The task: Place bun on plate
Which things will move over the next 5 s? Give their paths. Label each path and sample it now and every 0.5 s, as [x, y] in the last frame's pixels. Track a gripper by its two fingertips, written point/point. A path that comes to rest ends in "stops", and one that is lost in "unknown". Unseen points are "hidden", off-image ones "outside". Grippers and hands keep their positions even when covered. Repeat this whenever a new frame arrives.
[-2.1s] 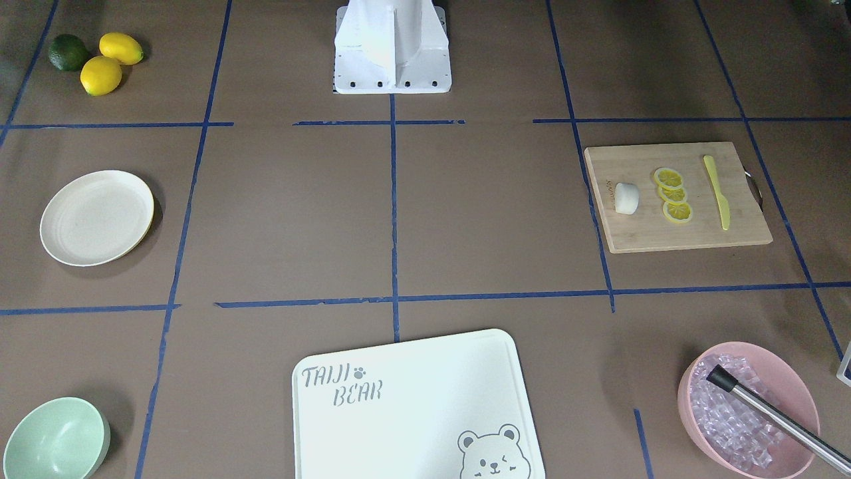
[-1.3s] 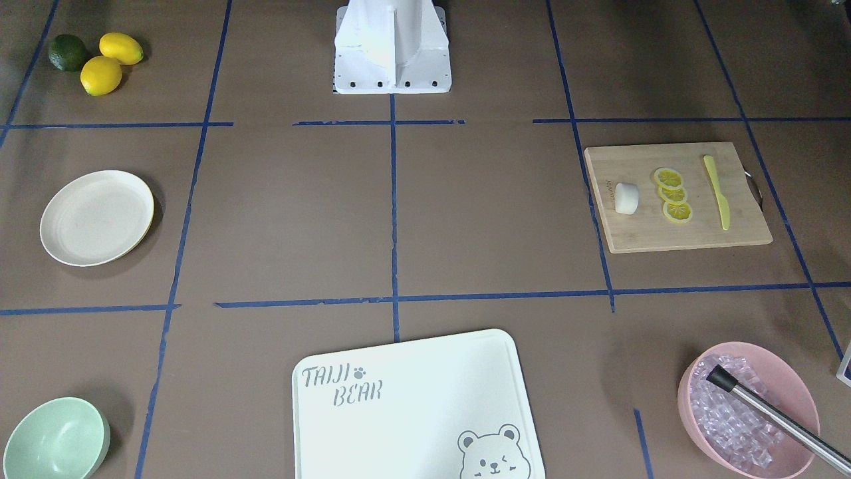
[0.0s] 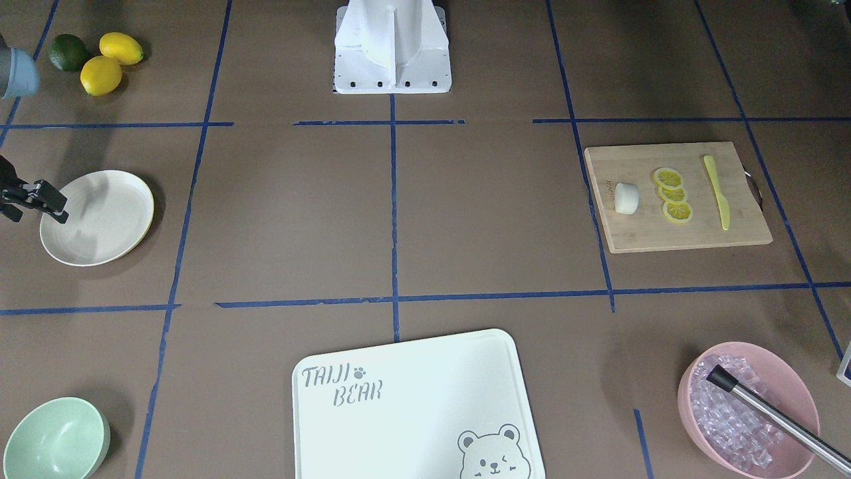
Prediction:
round white plate: [97, 217] [102, 218] [108, 219] [164, 219] [240, 219] [309, 219] [356, 221] [402, 223] stops
robot's right gripper: [66, 221]/[22, 219] [61, 224]/[41, 223] [59, 222]/[56, 222] [75, 212]/[73, 212] [142, 225]/[139, 226] [268, 220]/[265, 221] [336, 224]/[334, 224] [366, 213]/[358, 213] [344, 233]/[308, 228] [198, 272]/[142, 270] outside

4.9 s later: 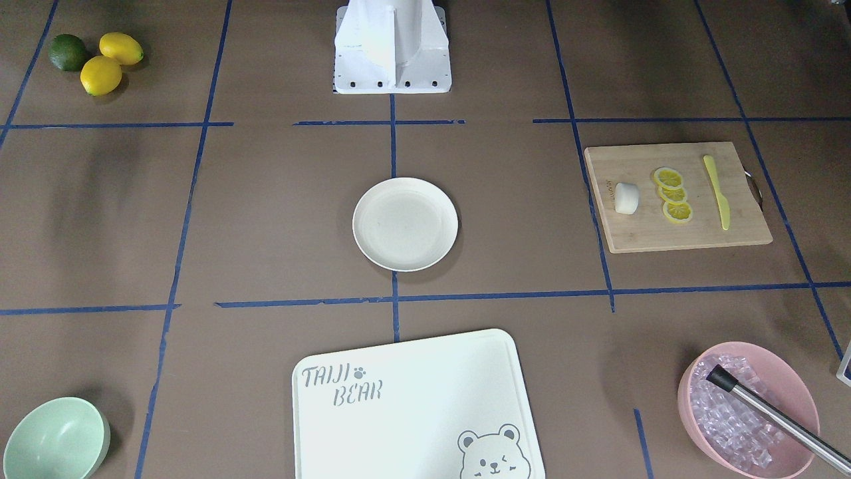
small white bun: [626, 198] [626, 198] [626, 198] [626, 198] [626, 198] [622, 199] [600, 205] [579, 211] [512, 215] [441, 219] [399, 221]
robot's left gripper: outside outside outside/[814, 179] [737, 199]/[690, 190] [669, 196]/[625, 188] [651, 195]/[609, 187] [632, 196]/[616, 193] [585, 204]/[581, 203] [487, 211]/[484, 211] [398, 215]/[395, 215] [403, 214]/[382, 215]

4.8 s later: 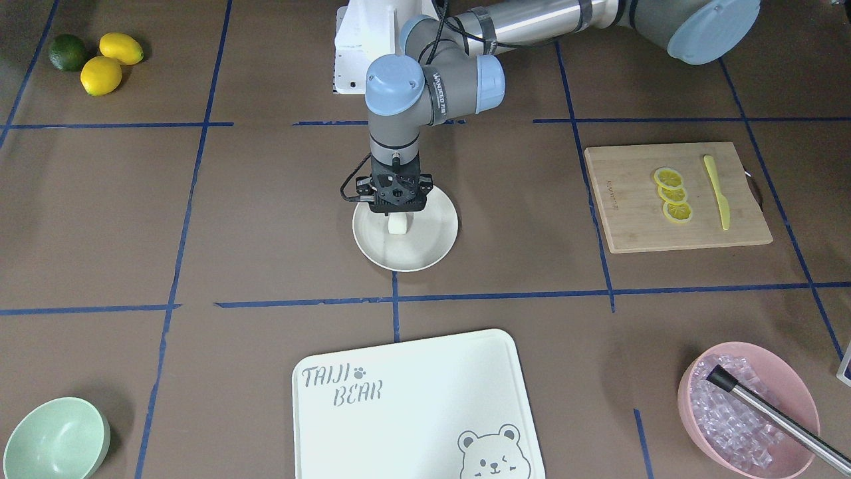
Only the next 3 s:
robot's left gripper: [396, 214]/[388, 214] [422, 215]/[378, 216] [538, 236]/[489, 229] [710, 261]/[658, 248] outside/[836, 215] outside outside

